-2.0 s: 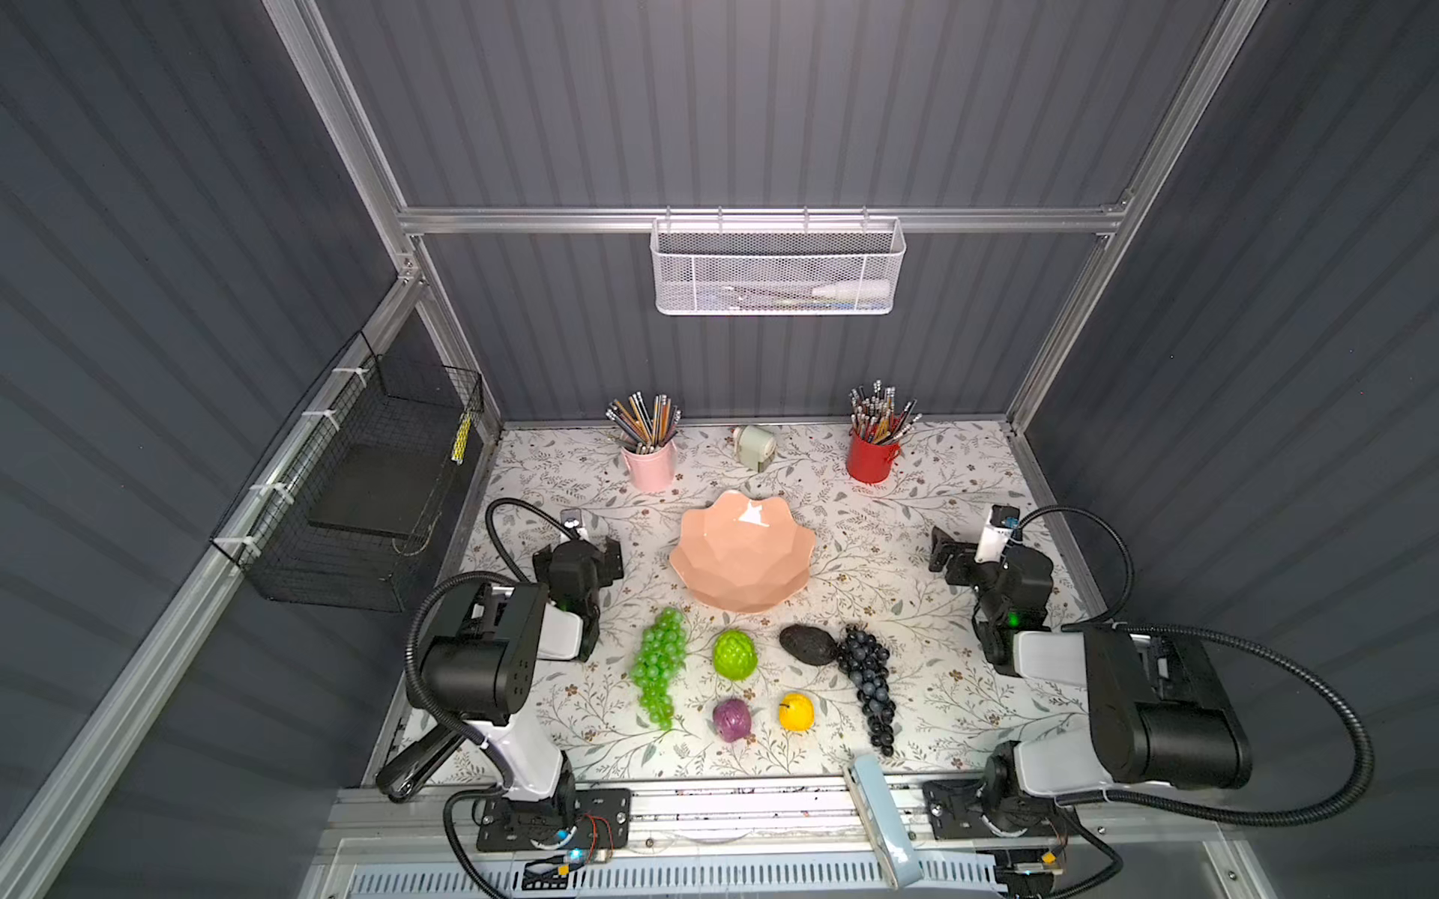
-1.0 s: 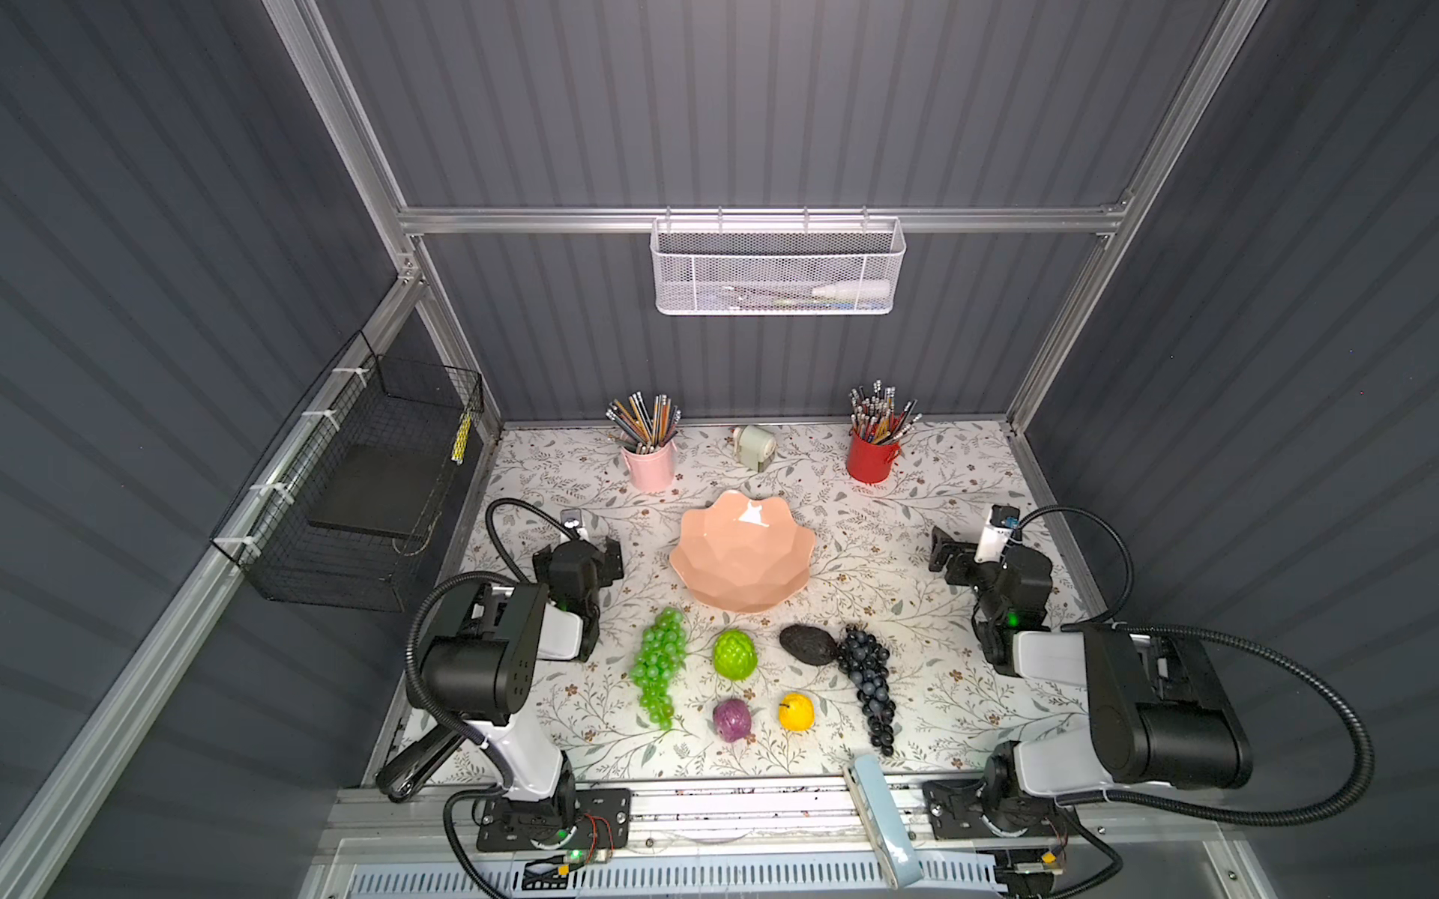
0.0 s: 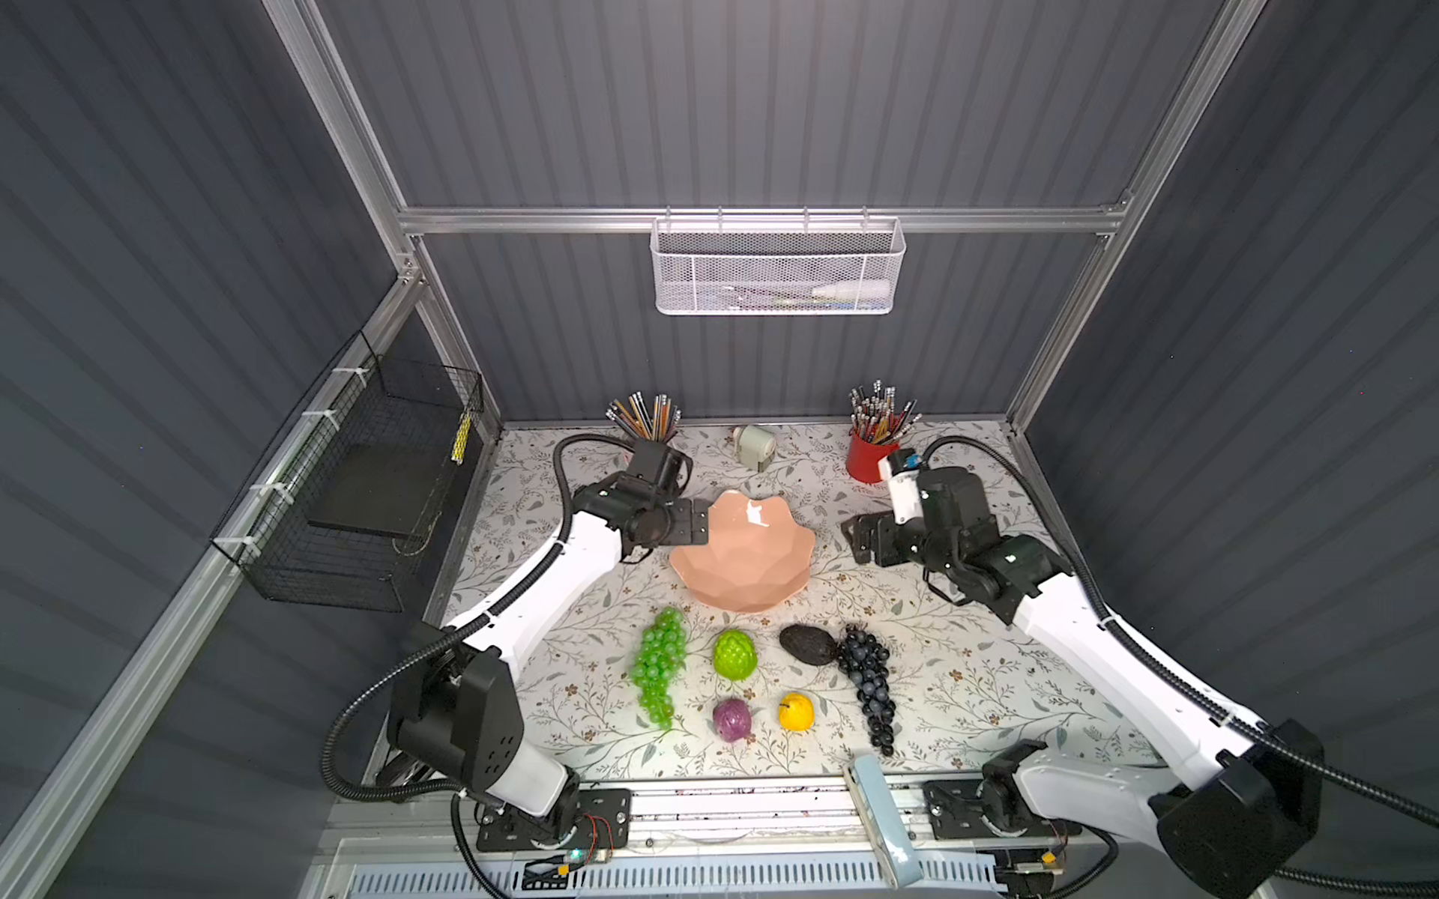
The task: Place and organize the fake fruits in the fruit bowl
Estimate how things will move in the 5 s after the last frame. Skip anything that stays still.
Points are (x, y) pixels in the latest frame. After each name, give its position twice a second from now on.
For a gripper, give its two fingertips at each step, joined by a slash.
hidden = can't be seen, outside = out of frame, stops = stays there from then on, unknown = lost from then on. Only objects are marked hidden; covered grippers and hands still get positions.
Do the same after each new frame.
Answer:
bumpy round green fruit: (733, 654) (733, 654) (733, 655) (735, 646) (749, 607) (745, 554) (738, 541) stops
robot's left gripper: (642, 525)/(699, 522) (711, 633)/(766, 640) (706, 657)/(755, 664) (713, 662)/(753, 668) (725, 626)/(767, 629) (715, 546)/(751, 546) (722, 547)/(756, 548) (723, 547)/(760, 549) (719, 542)/(766, 545) (698, 498)/(752, 499) (674, 507)/(730, 506)
robot's right gripper: (845, 526)/(895, 517) (824, 570)/(870, 554) (818, 563)/(864, 548) (814, 565)/(858, 551) (818, 571)/(860, 554) (807, 591)/(847, 571) (801, 626)/(839, 603) (792, 641)/(829, 616) (787, 651)/(822, 624) (786, 652)/(818, 626) (791, 662)/(813, 643)

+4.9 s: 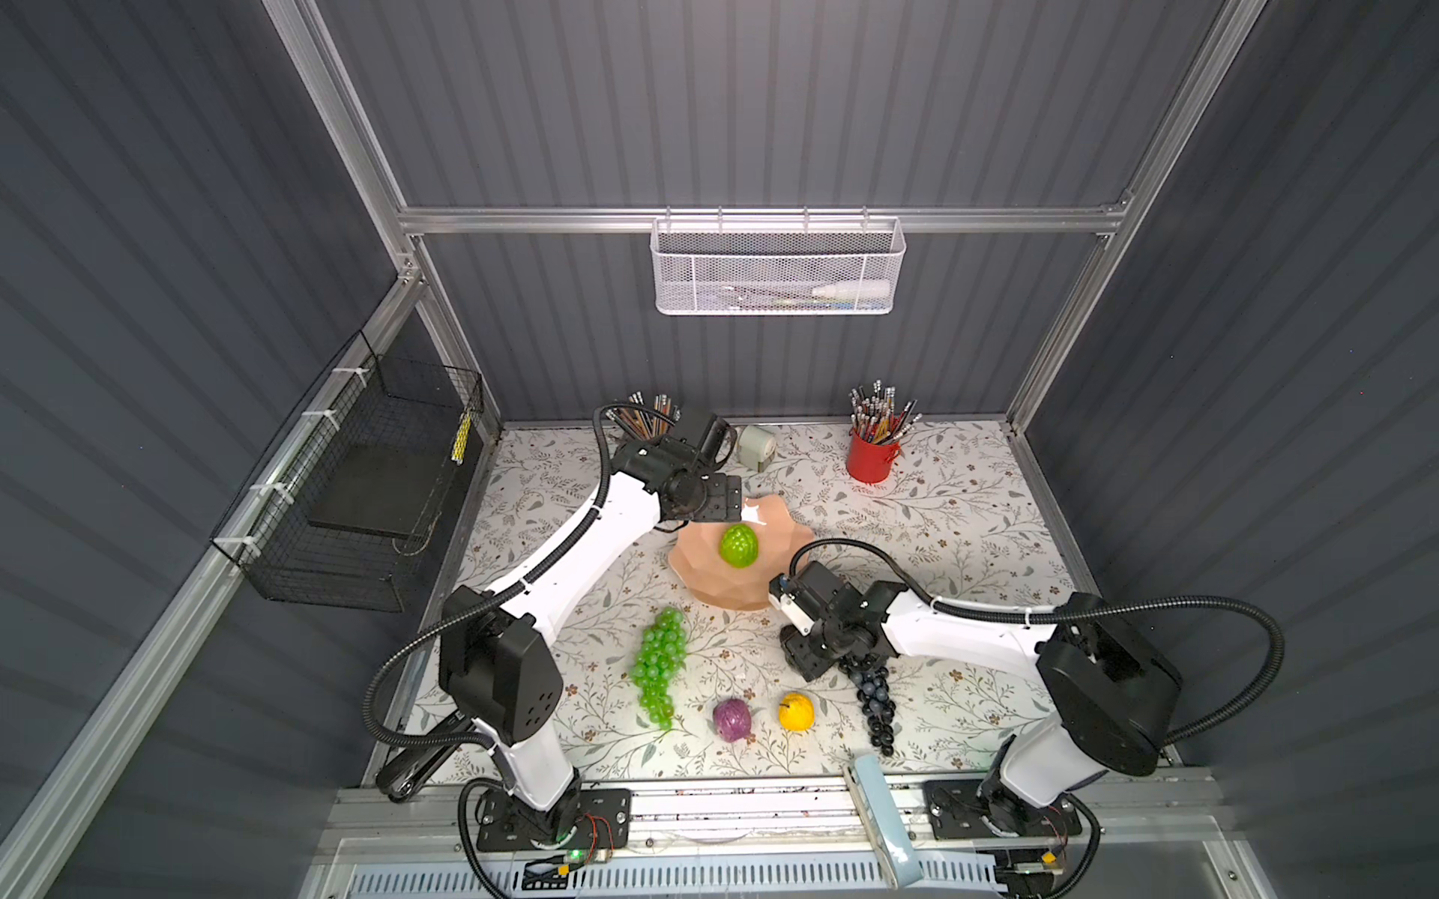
dark avocado: (803, 647) (818, 644) (812, 562) (784, 538) (773, 537) (771, 537) (769, 541) (761, 549) stops
robot's left gripper: (676, 506)/(732, 505) (658, 523)/(715, 520) (645, 524)/(703, 519) (624, 542)/(684, 531) (622, 551)/(682, 539) (621, 554)/(681, 542) (619, 557)/(680, 545) (642, 576)/(700, 572) (703, 682)/(761, 697) (708, 713)/(758, 729) (716, 718)/(748, 729)
robot's right gripper: (789, 662)/(814, 641) (804, 659)/(826, 642) (804, 572)/(829, 562) (767, 542)/(790, 536) (759, 547)/(781, 542) (760, 547)/(782, 542) (755, 547)/(784, 540) (762, 524)/(794, 515) (786, 546)/(819, 537) (772, 550)/(804, 542) (770, 552)/(802, 544)

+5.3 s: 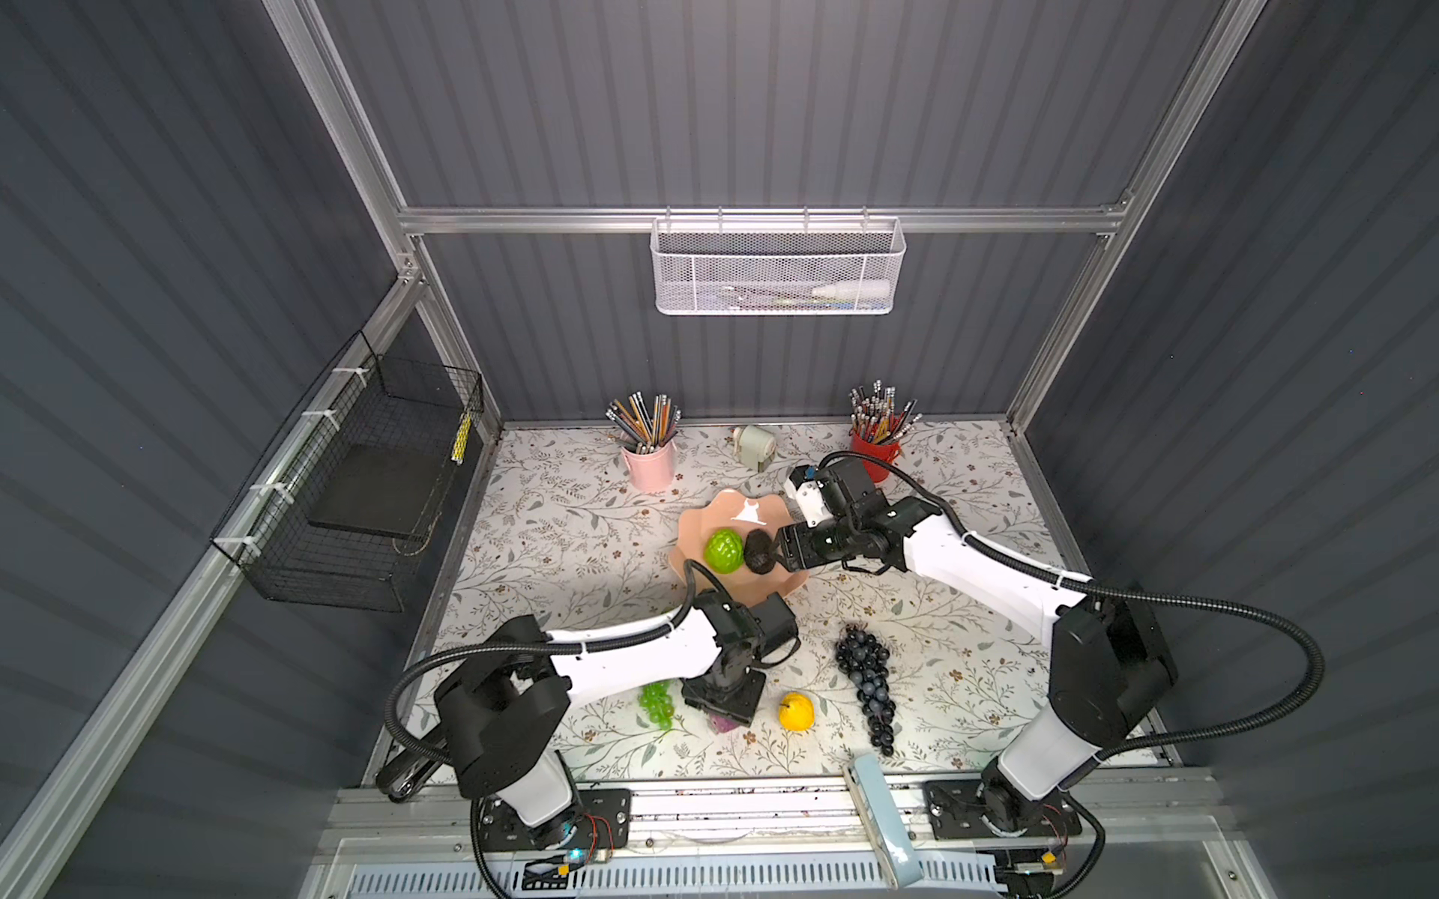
round purple fruit: (724, 712) (710, 620) (707, 571) (716, 571) stops
yellow lemon: (796, 712) (796, 712) (796, 712) (796, 712) (796, 712) hidden hidden (789, 575) (765, 568) stops
robot's left gripper: (710, 705)/(742, 716) (695, 581)/(726, 584) (696, 572)/(724, 574) (702, 571)/(734, 573) (698, 569)/(742, 572) (689, 558)/(741, 560) (667, 544)/(724, 546) (633, 575)/(693, 570) (620, 585)/(681, 575) stops
robot's right gripper: (770, 554)/(802, 546) (776, 552)/(808, 541) (769, 627)/(800, 607) (770, 684)/(803, 655) (773, 710)/(801, 682) (777, 726)/(803, 696) (786, 722)/(805, 700) (774, 596)/(797, 582) (747, 581)/(769, 569) (744, 578)/(765, 567) (735, 575)/(760, 562)

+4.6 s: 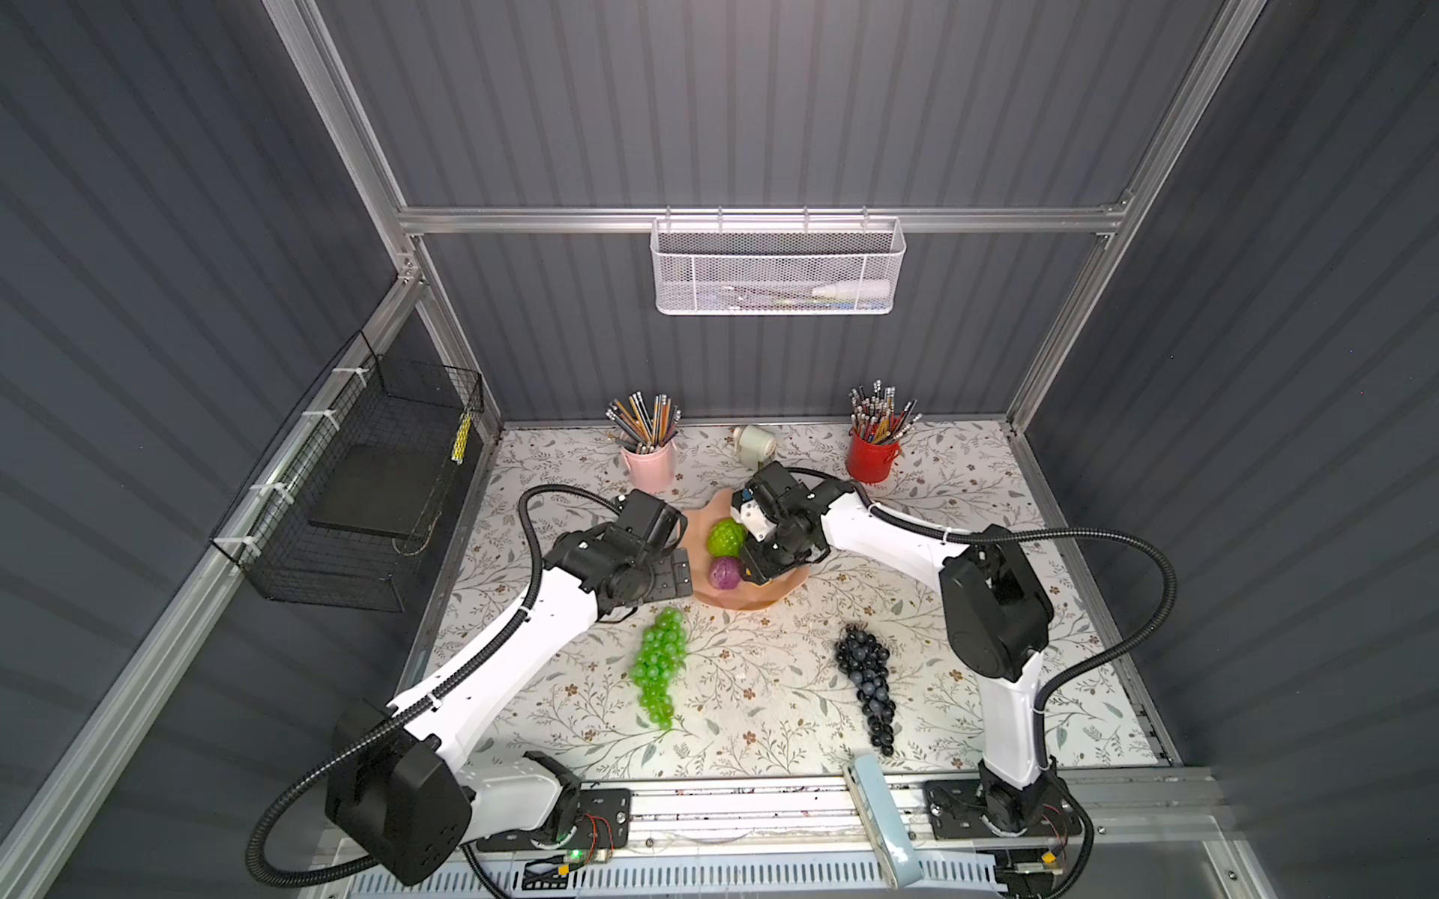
robot's left gripper: (618, 587)/(679, 577) (614, 592)/(675, 582) (613, 594)/(674, 583) (615, 595)/(676, 584) (635, 611)/(683, 606) (636, 615)/(672, 611) (653, 618)/(684, 613) (669, 614)/(681, 612) (672, 605)/(681, 604) (690, 627)/(696, 626) (681, 633)/(709, 631)
robot's right gripper: (743, 577)/(764, 566) (735, 575)/(760, 562) (733, 576)/(761, 562) (737, 565)/(766, 550) (761, 568)/(792, 553) (763, 577)/(793, 562) (753, 588)/(783, 572) stops

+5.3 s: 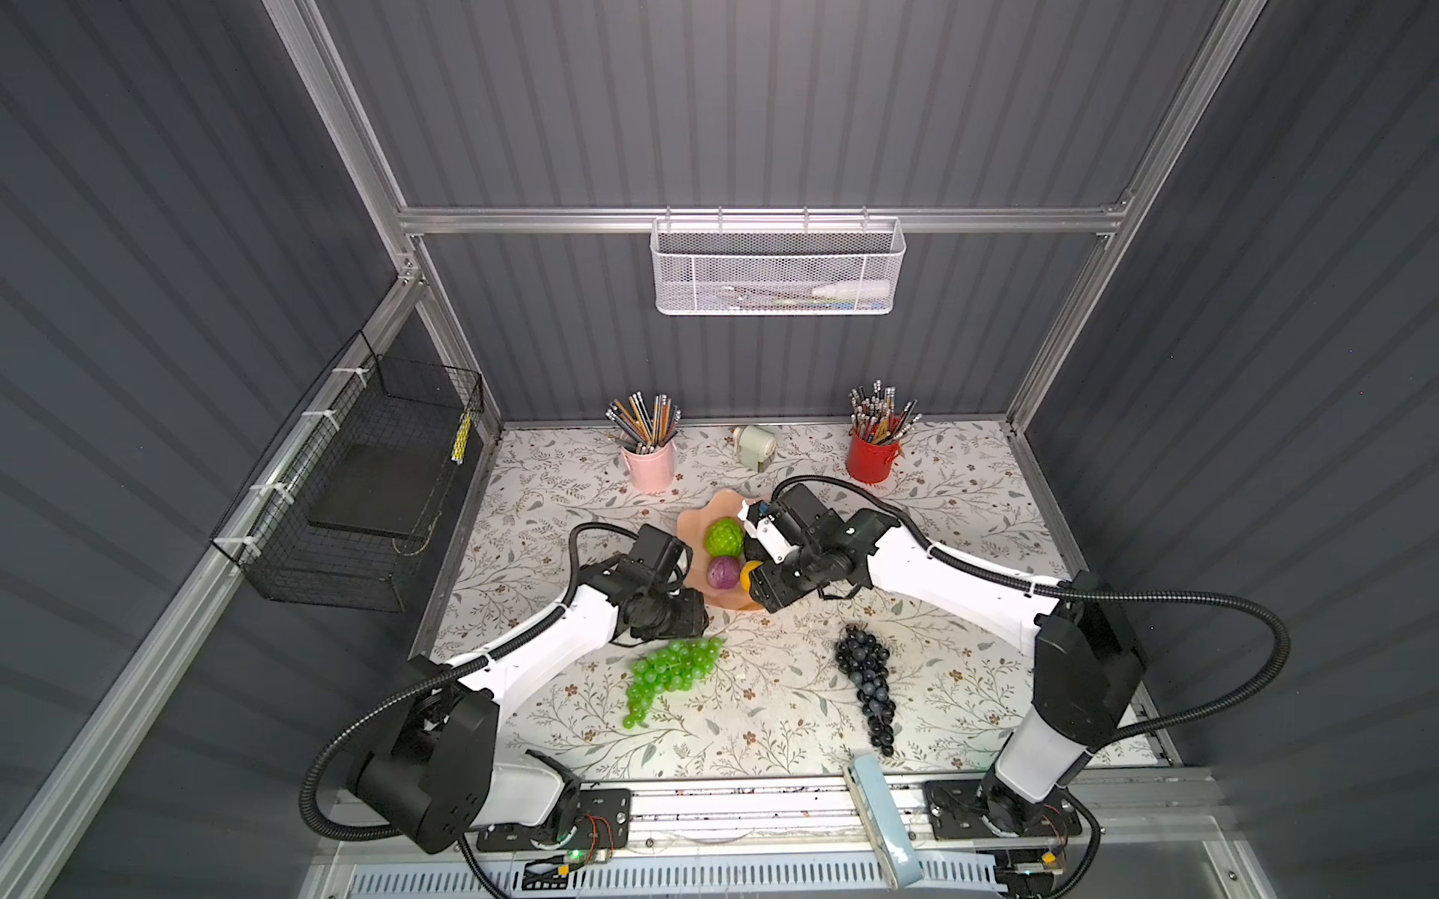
robot's left gripper: (678, 625)/(708, 623) (682, 643)/(707, 641) (697, 655)/(709, 655) (690, 657)/(712, 657) (683, 665)/(708, 664) (705, 663)/(713, 662) (707, 660)/(721, 660) (693, 654)/(713, 651) (696, 658)/(713, 656) (706, 655)/(708, 654) (701, 640)/(702, 640)

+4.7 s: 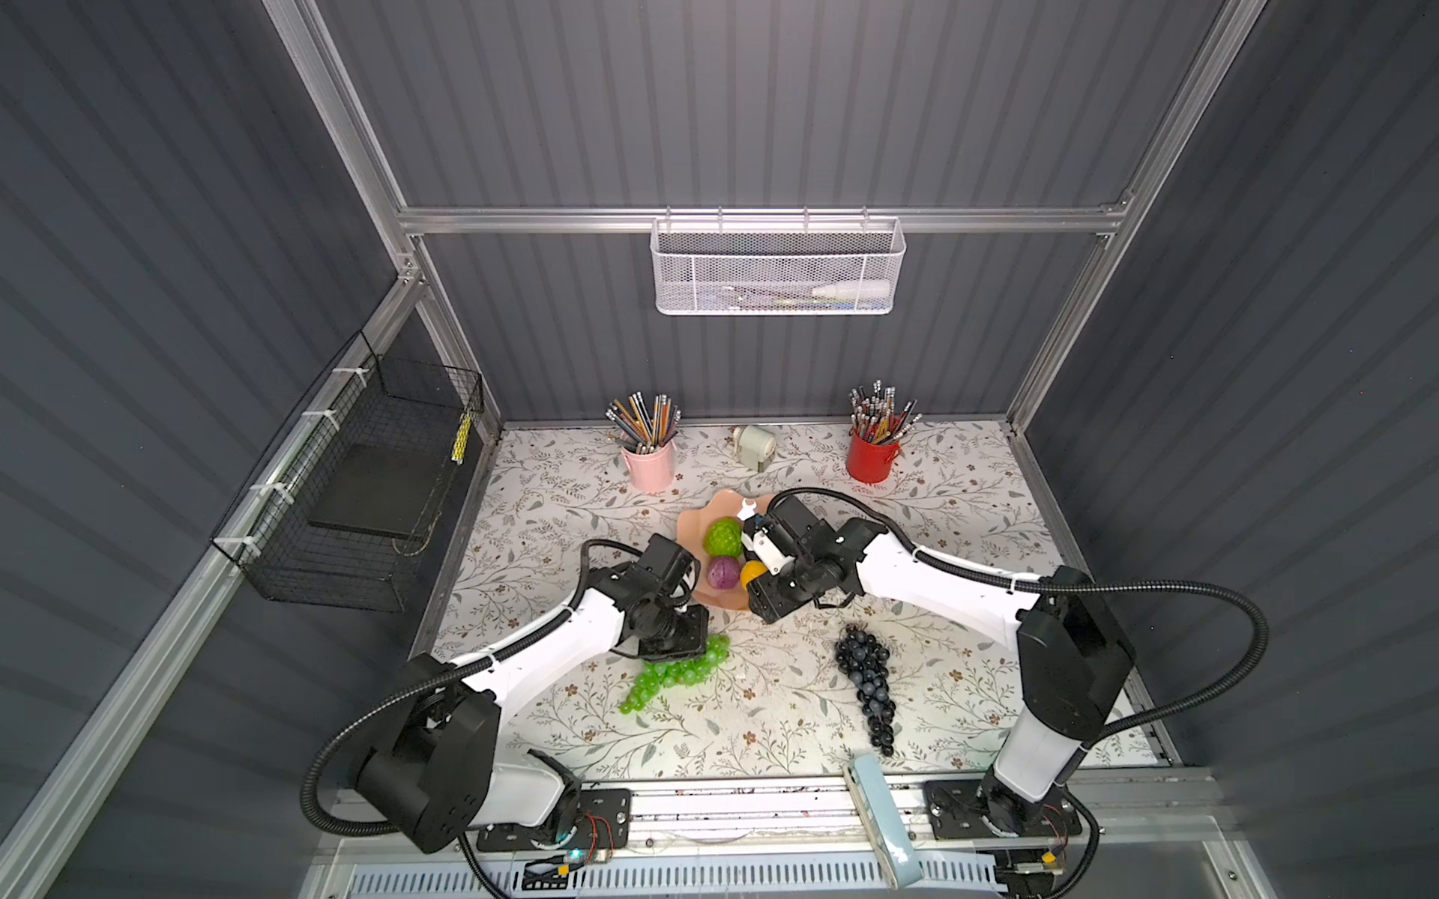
green grape bunch: (675, 670) (690, 643) (710, 574) (724, 553) (726, 560) (715, 570) stops
robot's left gripper: (703, 651)/(705, 651) (696, 624)/(698, 624) (703, 539)/(705, 539) (725, 529)/(726, 529) (726, 557)/(727, 556) (701, 560)/(702, 560) (693, 555)/(694, 554) (695, 545)/(697, 544) (683, 543)/(707, 540) (656, 536)/(697, 531) (655, 548)/(696, 542)
robot's right gripper: (751, 609)/(781, 591) (751, 605)/(781, 587) (763, 570)/(794, 555) (769, 577)/(801, 563) (768, 576)/(801, 562) (771, 581)/(803, 567) (771, 586)/(803, 571) (771, 586)/(803, 571) (771, 585)/(803, 570) (815, 575)/(849, 568) (857, 635)/(891, 631)

